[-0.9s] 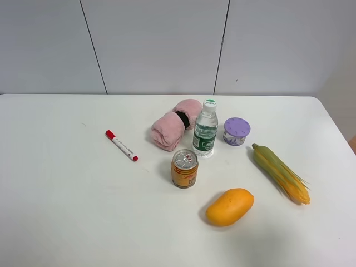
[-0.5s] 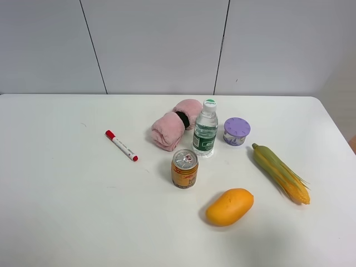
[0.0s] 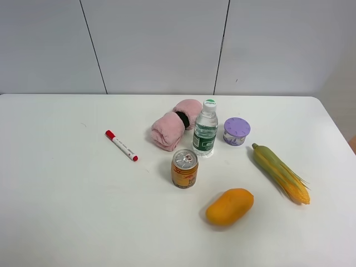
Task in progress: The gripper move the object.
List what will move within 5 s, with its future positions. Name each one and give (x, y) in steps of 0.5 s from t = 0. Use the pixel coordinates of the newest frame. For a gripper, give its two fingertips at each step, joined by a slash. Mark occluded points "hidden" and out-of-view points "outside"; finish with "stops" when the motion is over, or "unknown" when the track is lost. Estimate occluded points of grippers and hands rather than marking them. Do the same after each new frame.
corn cob with green husk: (281, 174) (281, 174) (281, 174) (281, 174) (281, 174) (285, 173) (294, 119) (203, 92) (136, 125) (119, 164) (126, 181)
black robot gripper: outside (313, 128)/(354, 122) (282, 147)/(323, 140) (268, 165)/(304, 158) (266, 172)/(294, 165) (272, 172)/(293, 164) (281, 118)/(305, 112) (190, 92)/(215, 84) (124, 128)/(145, 118) (108, 169)/(126, 158) (115, 186)/(132, 174)

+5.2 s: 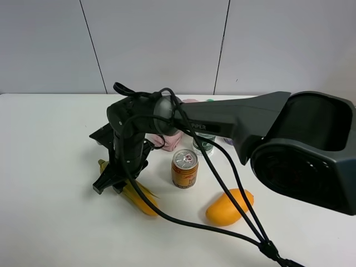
black robot gripper: (118, 193)/(135, 181) (119, 193)/(135, 181) (120, 195)/(136, 182) (121, 197)/(137, 184) (112, 181)/(143, 154) (111, 59)/(149, 27) outside outside outside outside outside

